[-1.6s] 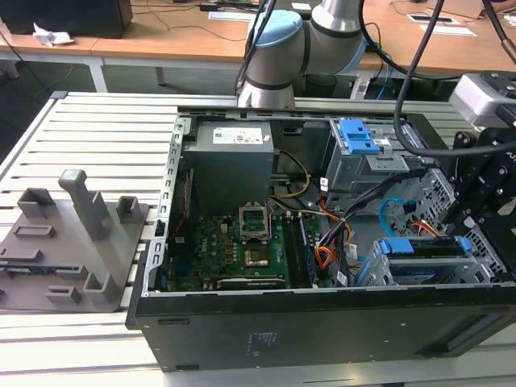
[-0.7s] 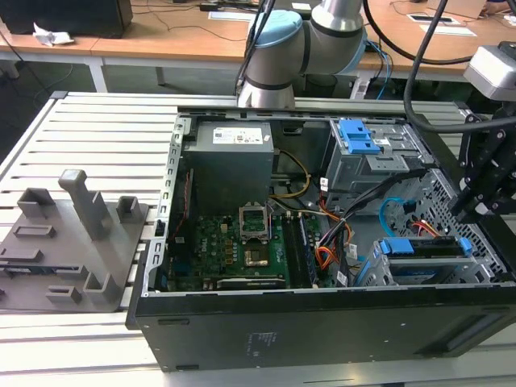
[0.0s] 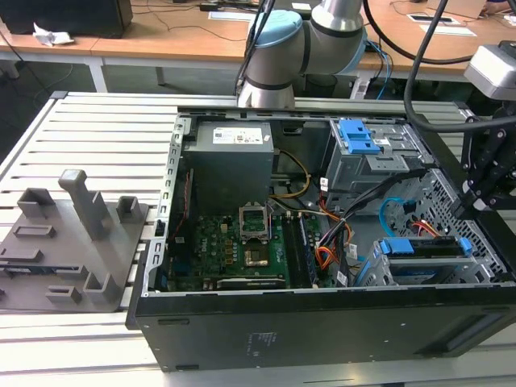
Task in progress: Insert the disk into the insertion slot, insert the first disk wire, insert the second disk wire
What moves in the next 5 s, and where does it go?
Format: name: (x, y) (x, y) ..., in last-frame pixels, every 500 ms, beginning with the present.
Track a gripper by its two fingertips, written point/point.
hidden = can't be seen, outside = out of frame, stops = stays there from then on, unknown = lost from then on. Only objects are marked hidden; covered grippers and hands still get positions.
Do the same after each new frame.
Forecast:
black robot gripper: (453, 214)/(457, 218) (453, 214)/(457, 218) (451, 214)/(456, 218) (447, 214)/(451, 218) (443, 214)/(447, 218) (439, 214)/(443, 219) (433, 215)/(437, 220) (431, 216)/(435, 221) (429, 218)/(433, 223) (426, 221)/(430, 226) (424, 225)/(428, 230)

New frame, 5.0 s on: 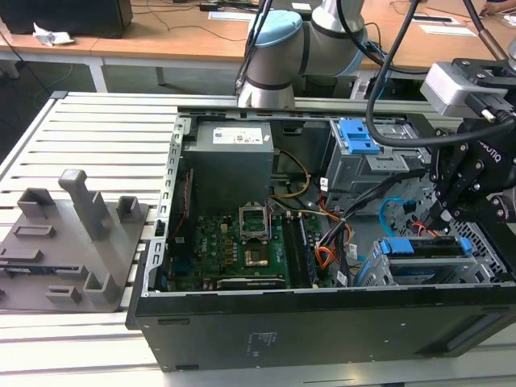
black robot gripper: (424, 225)/(428, 230) (424, 225)/(428, 230) (425, 223)/(432, 231) (428, 218)/(441, 234) (431, 212)/(446, 231) (427, 201)/(441, 218) (419, 189)/(432, 205) (413, 187)/(426, 203) (409, 189)/(421, 205) (405, 193)/(416, 208) (401, 197)/(412, 212)

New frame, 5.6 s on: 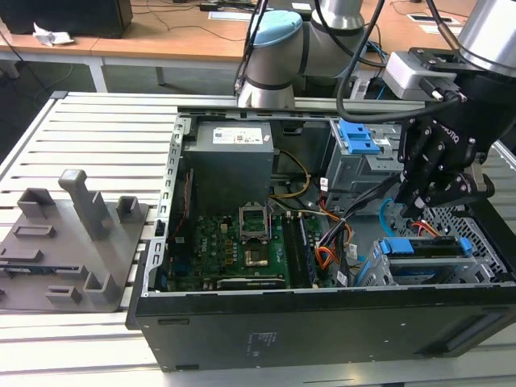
blue SATA cable: (389, 212) (389, 213) (389, 213) (391, 213) (394, 213) (395, 214) (396, 215) (397, 216) (399, 218) stops
black robot gripper: (396, 202)/(406, 217) (398, 208)/(403, 215) (398, 209)/(402, 214) (401, 209)/(405, 215) (407, 210)/(411, 216) (409, 213)/(413, 219) (410, 217)/(414, 222) (412, 221)/(416, 227) (413, 229)/(417, 235) (415, 233)/(419, 239) (417, 236)/(421, 241)

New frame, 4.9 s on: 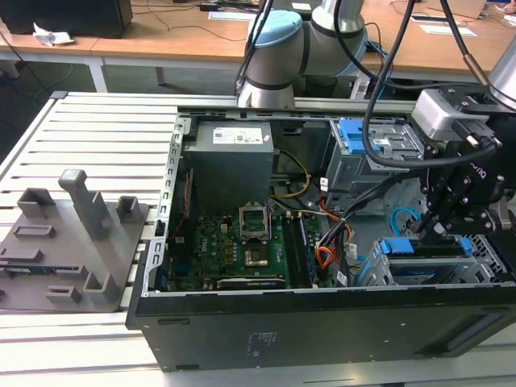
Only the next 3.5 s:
black robot gripper: (417, 235)/(421, 241) (417, 236)/(421, 242) (417, 239)/(421, 245) (416, 237)/(422, 247) (418, 231)/(427, 243) (426, 221)/(435, 232) (427, 220)/(433, 229) (427, 220)/(432, 227)

